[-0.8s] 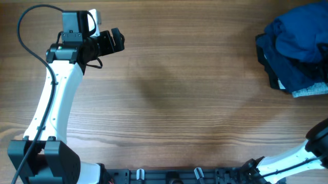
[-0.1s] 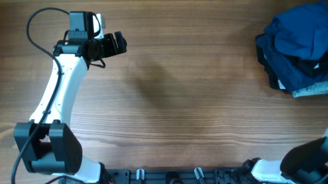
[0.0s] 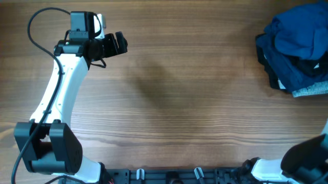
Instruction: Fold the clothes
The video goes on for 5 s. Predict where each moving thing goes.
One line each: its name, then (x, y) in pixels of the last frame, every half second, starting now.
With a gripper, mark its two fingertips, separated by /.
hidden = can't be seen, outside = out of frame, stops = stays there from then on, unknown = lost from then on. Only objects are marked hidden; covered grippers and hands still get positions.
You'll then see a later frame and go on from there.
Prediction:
robot's left gripper: (103, 49)/(126, 43) (105, 49)/(128, 43) (105, 49)/(128, 43) (105, 47)/(128, 42) (109, 44)/(136, 43) (110, 46)/(138, 46) (110, 46)/(138, 47) (111, 55)/(139, 56) (105, 32)/(134, 33) (81, 60)/(110, 60) (83, 88)/(112, 90)
robot's right gripper: outside (310, 26)/(327, 33) (312, 24)/outside outside (296, 27)/outside (292, 26)/(317, 21) (289, 27)/(311, 25) stops

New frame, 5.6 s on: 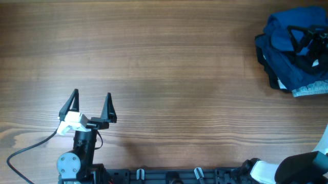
robot's left gripper: (78, 90)/(108, 93) (86, 95)/(113, 96) (88, 97)/(114, 98) stops
robot's right gripper: (289, 27)/(311, 25) (289, 27)/(311, 25) (289, 27)/(311, 25) (289, 27)/(311, 25) (279, 26)/(301, 22) (236, 56)/(271, 32) (229, 88)/(258, 81) (226, 97)/(253, 91) stops

